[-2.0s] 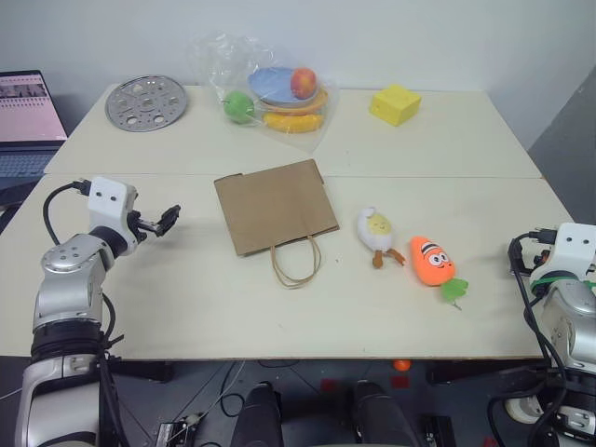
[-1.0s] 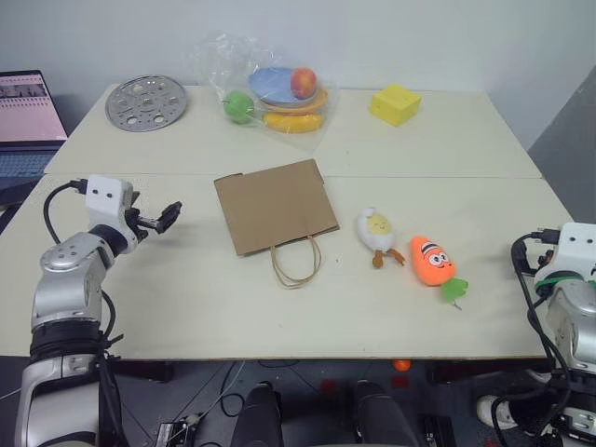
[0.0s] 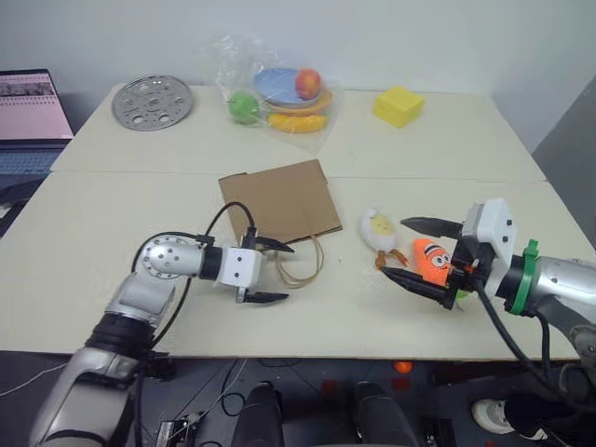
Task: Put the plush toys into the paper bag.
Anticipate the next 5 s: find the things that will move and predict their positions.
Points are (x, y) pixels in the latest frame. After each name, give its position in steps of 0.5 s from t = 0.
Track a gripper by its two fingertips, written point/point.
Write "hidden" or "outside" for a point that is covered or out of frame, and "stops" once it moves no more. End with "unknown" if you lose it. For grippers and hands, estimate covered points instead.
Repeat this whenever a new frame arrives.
brown paper bag: (277, 207) (277, 207) (281, 202) (286, 197) (282, 201) (268, 177) (266, 174) (266, 176) stops
white egg plush toy: (377, 234) (377, 234) (377, 234) (377, 234) (377, 234) (377, 234) (377, 234) (377, 234) (377, 234) (367, 215) (347, 191)
left gripper: (294, 250)/(289, 296) (303, 268)/(302, 277) (296, 215)/(298, 220) (298, 185)/(300, 188) (287, 155)/(289, 159) (244, 47)/(247, 51) (237, 41)/(240, 45) (246, 67)/(249, 71) (254, 93)/(257, 97) (256, 99)/(259, 103) (259, 102)/(262, 106)
right gripper: (379, 268)/(400, 222) (378, 268)/(402, 223) (373, 265)/(399, 223) (335, 227)/(344, 214) (304, 228)/(308, 223) (297, 229)/(301, 225) (311, 230)/(319, 224) (334, 234)/(349, 224) (357, 238)/(379, 224) (361, 218)/(373, 210) (346, 192)/(354, 185)

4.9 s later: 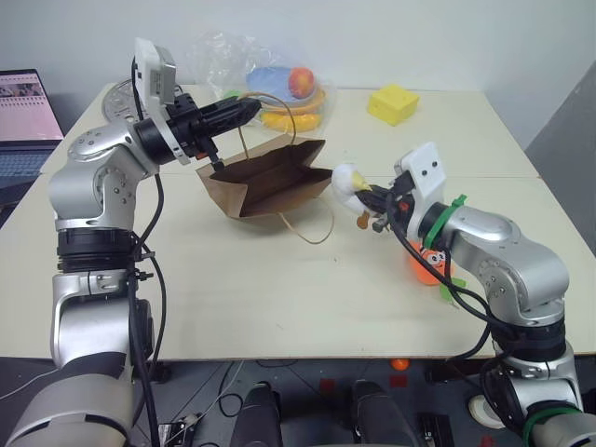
white egg plush toy: (354, 191) (317, 191) (280, 192) (270, 192) (270, 193) (273, 193) stops
orange carrot plush toy: (436, 265) (436, 265) (436, 265) (436, 265) (430, 265) (432, 264) (420, 249) (344, 211) (292, 189) (292, 186) (282, 206)
left gripper: (258, 102)/(261, 105) (263, 105)/(265, 108) (267, 108)/(270, 111) (270, 110)/(273, 114) (271, 113)/(274, 117) (273, 114)/(276, 117) stops
right gripper: (355, 193)/(363, 186) (311, 188)/(319, 182) (267, 183)/(275, 178) (257, 166)/(282, 155) (398, 229)/(429, 228) (418, 270)/(453, 259) (420, 256)/(433, 249) (351, 217)/(358, 211) (297, 192)/(304, 184) (292, 191)/(305, 172) (317, 209)/(350, 188)

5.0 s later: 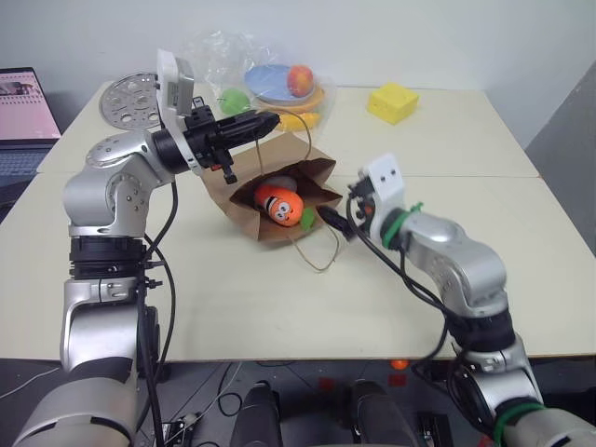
brown paper bag: (272, 187) (272, 187) (272, 188) (279, 199) (283, 196) (296, 193) (301, 194) (304, 196) (308, 198) (310, 198) (315, 197)
orange carrot plush toy: (282, 206) (274, 210) (272, 211) (273, 198) (270, 191) (279, 193) (286, 195) (293, 196) (300, 197) (304, 198) hidden
left gripper: (277, 115)/(279, 119) (280, 114)/(283, 118) (275, 116)/(277, 120) (268, 91)/(271, 95) (281, 112)/(283, 115) (288, 117)/(291, 120) (278, 140)/(289, 152) (264, 169)/(284, 192) (260, 198)/(291, 230) (277, 203)/(319, 216) (289, 202)/(304, 213)
right gripper: (317, 209)/(350, 188) (316, 249)/(347, 228) (327, 243)/(332, 239) (328, 169)/(332, 166) (322, 159)/(326, 155) (326, 142)/(330, 139) (334, 139)/(347, 129) (344, 140)/(366, 122) (349, 144)/(380, 120) (363, 159)/(392, 120) (366, 212)/(376, 153)

